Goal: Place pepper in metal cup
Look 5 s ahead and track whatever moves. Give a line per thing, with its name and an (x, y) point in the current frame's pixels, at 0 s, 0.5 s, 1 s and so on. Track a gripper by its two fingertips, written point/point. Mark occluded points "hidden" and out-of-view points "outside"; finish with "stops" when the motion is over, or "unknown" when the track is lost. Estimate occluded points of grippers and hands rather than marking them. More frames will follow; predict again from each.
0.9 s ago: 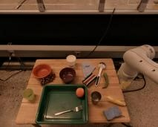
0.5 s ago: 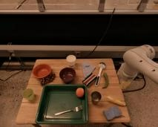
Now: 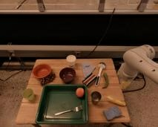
robot's right gripper: (121, 90)/(117, 75) (121, 90)/(117, 75) (121, 90)/(117, 75) (122, 89)/(118, 74) (120, 81)/(114, 69) (117, 82)/(109, 71) (114, 83)/(106, 73) (113, 82)/(104, 73) (112, 82)/(102, 74) (110, 82)/(100, 75) (108, 81)/(103, 78)

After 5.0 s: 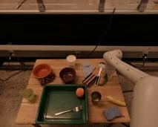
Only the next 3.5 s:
green chili pepper: (105, 80) (105, 78) (104, 83) (101, 86) (98, 90) (96, 95) (94, 95) (93, 95)
robot's right gripper: (108, 81)/(103, 78) (108, 79)/(107, 78) (108, 80)/(107, 80) (105, 85)/(104, 85) (101, 89)/(101, 88) (100, 93)/(99, 92) (102, 97)/(94, 90) (104, 100)/(90, 87)

